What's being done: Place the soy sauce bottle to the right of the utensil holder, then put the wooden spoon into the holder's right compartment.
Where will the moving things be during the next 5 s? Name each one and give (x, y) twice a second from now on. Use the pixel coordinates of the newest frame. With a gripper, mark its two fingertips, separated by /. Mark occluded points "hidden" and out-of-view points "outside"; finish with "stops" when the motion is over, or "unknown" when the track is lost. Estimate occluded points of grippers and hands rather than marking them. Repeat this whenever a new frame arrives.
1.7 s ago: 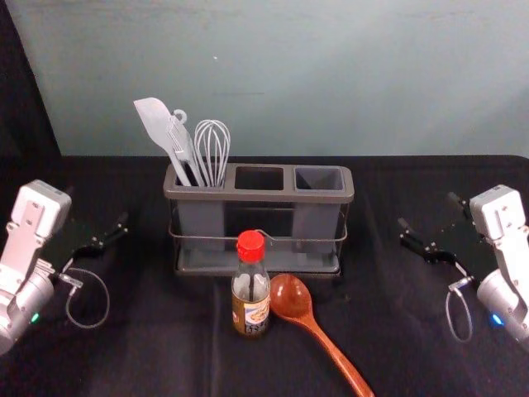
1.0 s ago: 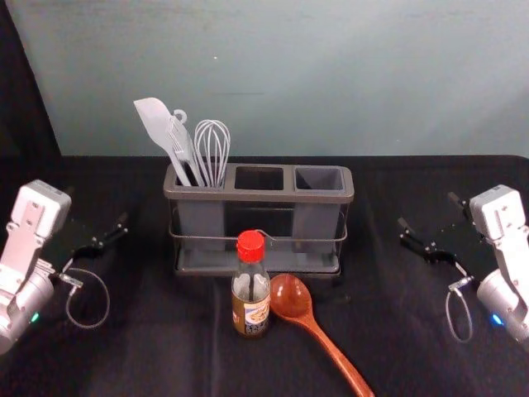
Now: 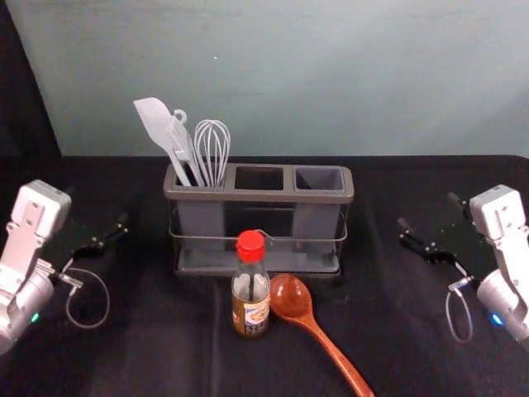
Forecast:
robot's right gripper: (401, 222)/(448, 197) (401, 222)/(448, 197) (402, 216)/(450, 190) (407, 215)/(458, 188) (391, 257)/(433, 221) (333, 287)/(364, 238) (272, 291)/(299, 242) (238, 284)/(264, 235) (222, 273)/(248, 224) (219, 270)/(245, 222) (220, 268)/(247, 220)

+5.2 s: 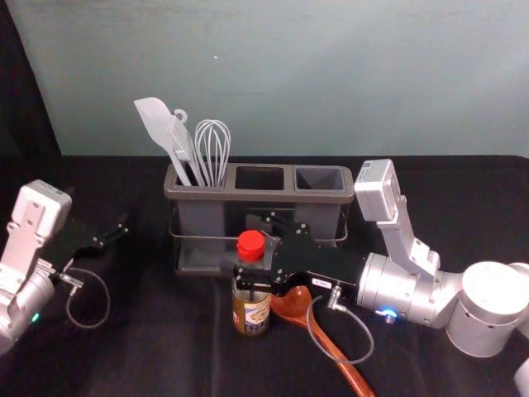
soy sauce bottle with red cap: (250, 287) (251, 286) (265, 283) (291, 281) (365, 281) (399, 261) (395, 233) (384, 222) (379, 218) (379, 220) (379, 222)
robot's right gripper: (220, 266)/(245, 222) (226, 254)/(239, 233) (227, 252)/(238, 233) (270, 250)/(282, 229) (356, 254)/(370, 235) (397, 216)/(412, 203) (383, 190)/(398, 178) (369, 177)/(384, 166) (366, 174)/(381, 163) (366, 176)/(381, 166) (366, 181)/(381, 171)

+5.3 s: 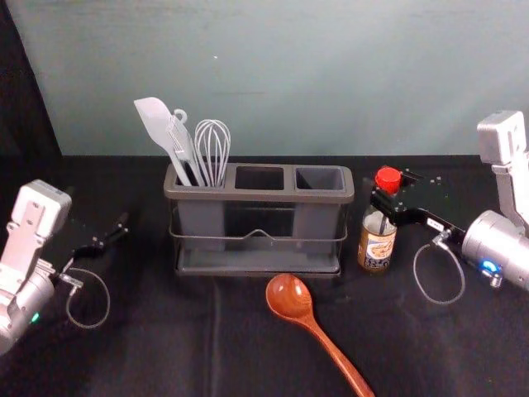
robot's right gripper: (366, 182)/(381, 172) (359, 186)/(386, 167) (354, 190)/(393, 164) (371, 178)/(414, 151) (378, 155)/(425, 120) (364, 156)/(410, 111) (307, 210)/(340, 157) (274, 283)/(311, 240) (271, 313)/(312, 277) stops

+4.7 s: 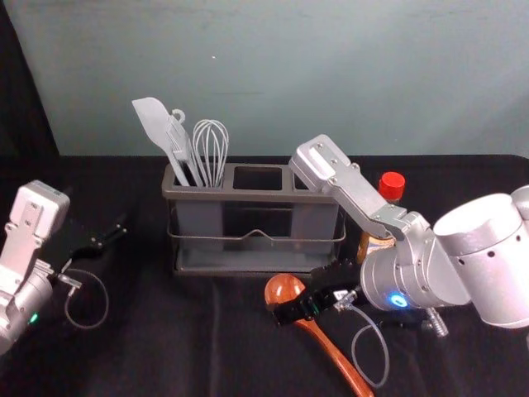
wooden spoon: (314, 328) (314, 328) (314, 328) (314, 328) (314, 328) (314, 328) (314, 328) (314, 328) (314, 328) (312, 326) (308, 317)
robot's right gripper: (273, 311)/(314, 276) (272, 311)/(313, 276) (274, 303)/(314, 265) (277, 314)/(316, 279) (275, 315)/(313, 281) (272, 315)/(310, 283) (269, 314)/(305, 282) (263, 313)/(299, 281) (265, 313)/(299, 283) (266, 311)/(296, 284) (262, 300)/(293, 271)

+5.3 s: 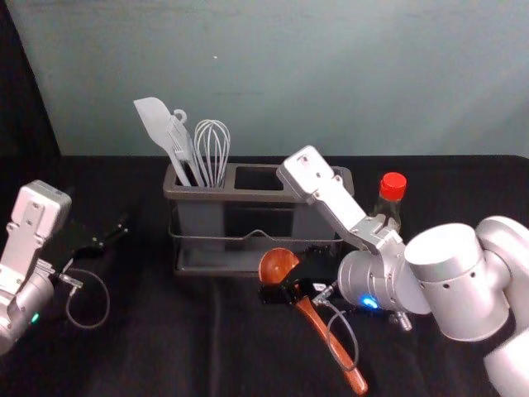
wooden spoon: (306, 309) (300, 291) (296, 273) (303, 225) (310, 169) (307, 121) (296, 101) (287, 98) (279, 97) (277, 107) (284, 126)
robot's right gripper: (259, 287)/(291, 258) (250, 269)/(283, 235) (242, 254)/(275, 215) (255, 211)/(288, 169) (260, 142)/(294, 100) (259, 95)/(291, 56) (249, 73)/(281, 37) (245, 75)/(275, 43) (233, 76)/(262, 44) (232, 84)/(261, 52) (240, 113)/(268, 81)

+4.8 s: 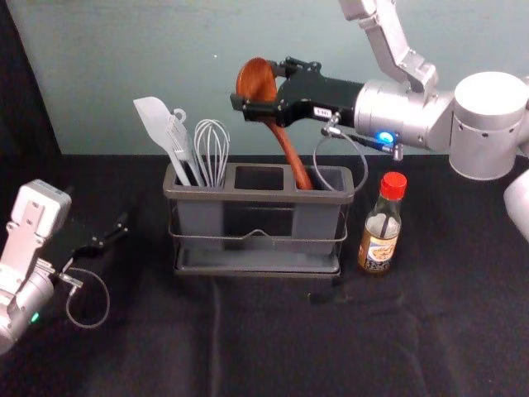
wooden spoon: (279, 121) (293, 134) (308, 147) (320, 157) (322, 167) (322, 177) (323, 186) (330, 200) stops
robot's right gripper: (233, 101)/(262, 69) (255, 124)/(283, 92) (280, 132)/(310, 97) (310, 138)/(342, 103) (307, 150)/(338, 115) (307, 162)/(338, 128) (305, 166)/(336, 132) (303, 169)/(339, 129) (316, 155)/(359, 113) (341, 155)/(398, 112) (361, 213)/(425, 188)

